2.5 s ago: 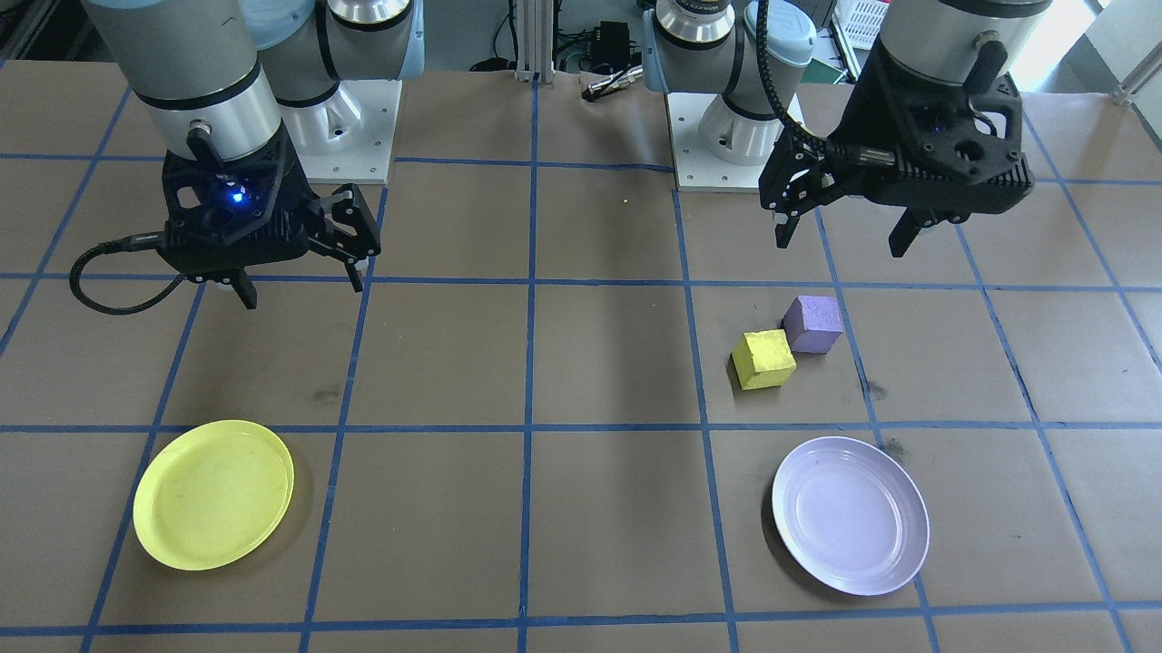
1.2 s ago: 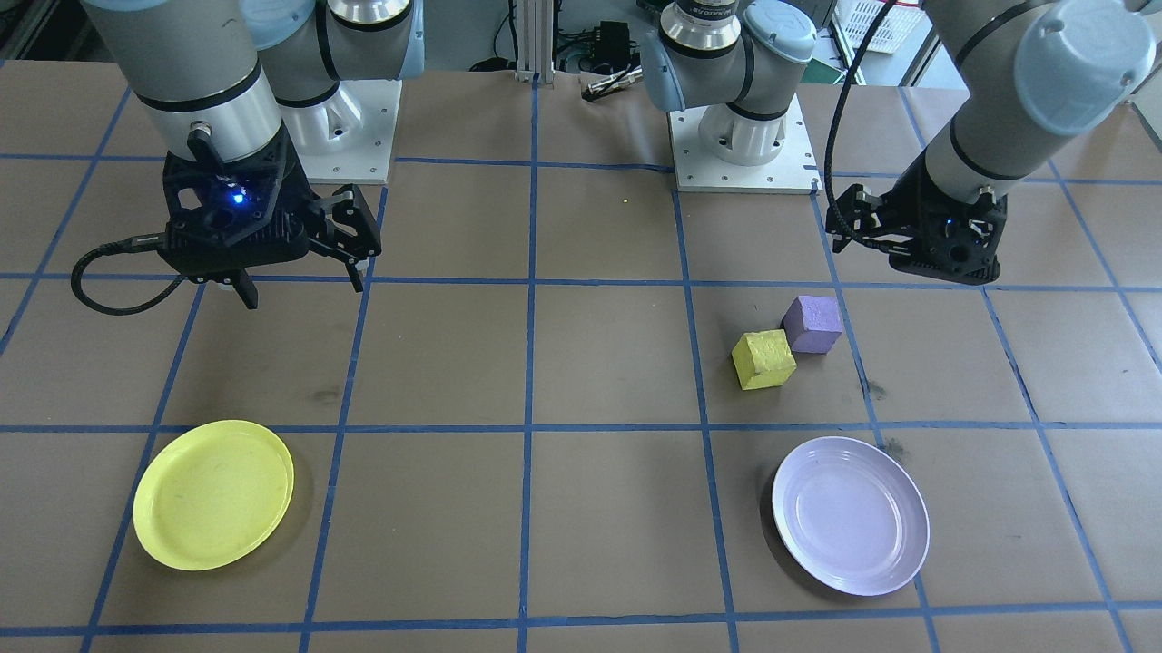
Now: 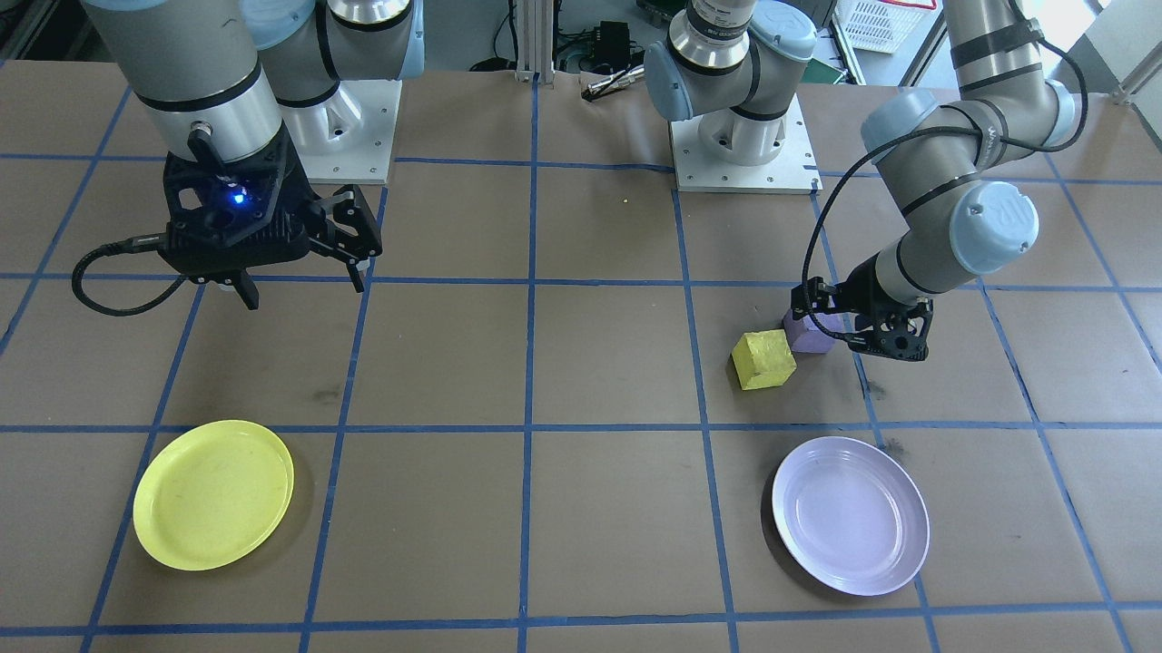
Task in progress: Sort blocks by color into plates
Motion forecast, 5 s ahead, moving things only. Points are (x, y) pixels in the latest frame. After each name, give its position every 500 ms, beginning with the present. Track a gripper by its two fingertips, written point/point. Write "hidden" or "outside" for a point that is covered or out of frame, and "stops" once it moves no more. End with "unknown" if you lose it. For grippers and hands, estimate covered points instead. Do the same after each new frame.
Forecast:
purple block: (813, 323) (816, 324) (818, 324) (847, 346) (900, 388) (889, 435) (878, 481) (870, 483) stops
right gripper: (804, 312)/(830, 341) (806, 311)/(830, 339) (807, 311)/(831, 337) (838, 330)/(861, 359) (893, 368)/(917, 404) (879, 414)/(904, 453) (866, 458)/(891, 501) (855, 442)/(890, 502) (832, 420)/(872, 480) (800, 391)/(841, 438) (768, 362)/(810, 397)

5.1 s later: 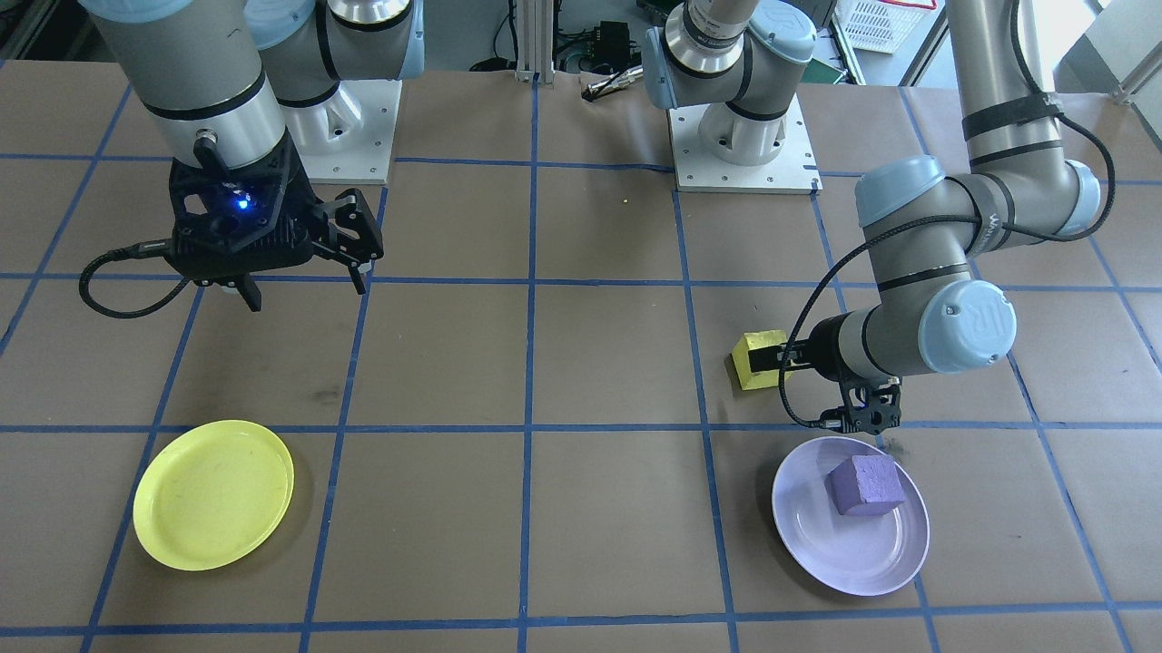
yellow block: (763, 359) (763, 359) (748, 355) (719, 348) (609, 335) (523, 329) (496, 339) (477, 348) stops
left gripper: (256, 310)/(361, 294) (256, 310)/(363, 294) (257, 310)/(364, 293) (260, 308)/(365, 292) (257, 309)/(364, 293) (256, 310)/(363, 294) (255, 310)/(362, 294) (254, 309)/(361, 292) (254, 303)/(360, 286) (293, 307)/(391, 288) (362, 317)/(448, 296)
right gripper: (763, 357)/(804, 390) (753, 355)/(786, 381) (734, 348)/(763, 374) (706, 335)/(733, 366) (592, 325)/(627, 353) (502, 321)/(543, 345) (475, 331)/(517, 351) (478, 342)/(524, 361) (553, 351)/(609, 380) (648, 340)/(721, 362) (757, 313)/(854, 316)

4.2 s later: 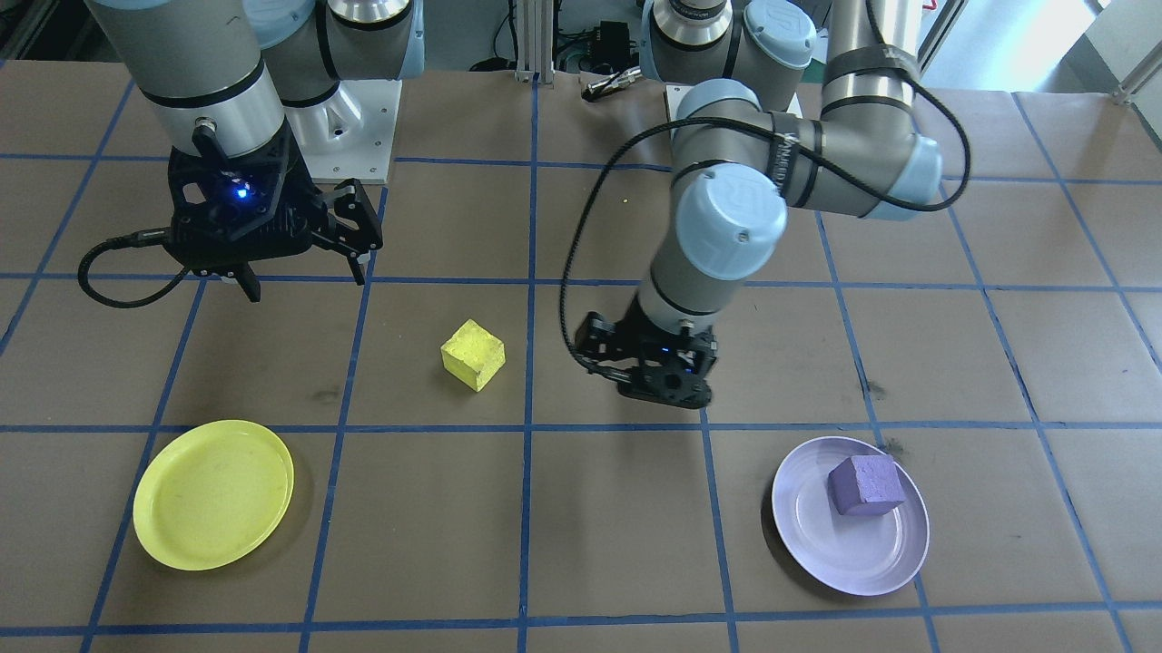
yellow block: (472, 354) (472, 354) (472, 354) (472, 356) (472, 358) (473, 360) (474, 361) (475, 362) (441, 381) (374, 414) (260, 451)
left gripper: (254, 301)/(360, 283) (324, 311)/(416, 291) (392, 321)/(472, 300) (415, 340)/(482, 322) (438, 359)/(493, 345) (449, 369)/(498, 356) (451, 371)/(498, 358) (453, 373)/(499, 360) (418, 388)/(464, 373) (349, 416)/(398, 396) (234, 455)/(282, 432)
right gripper: (586, 355)/(646, 388) (696, 328)/(780, 342) (804, 301)/(911, 296) (765, 286)/(874, 298) (726, 272)/(836, 300) (716, 244)/(827, 276) (731, 204)/(842, 227) (747, 165)/(857, 179) (753, 147)/(864, 158) stops

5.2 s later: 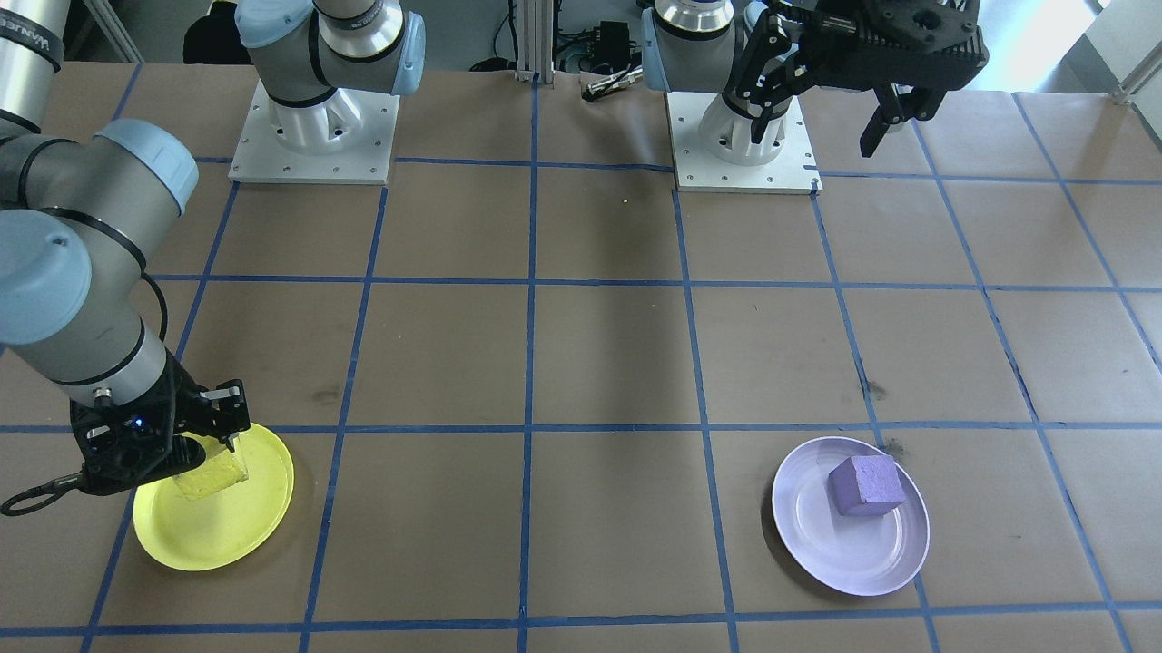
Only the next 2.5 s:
yellow block: (211, 466) (219, 477) (227, 487) (232, 495) stops
left gripper: (185, 472)/(232, 448) (175, 483)/(230, 453) (165, 494)/(227, 457) (162, 480)/(235, 442) (179, 395)/(270, 374) (196, 310)/(305, 305)
right gripper: (753, 143)/(864, 156) (753, 143)/(865, 155) (753, 142)/(866, 155) (754, 153)/(866, 165) (754, 194)/(864, 207) (755, 236)/(863, 249)

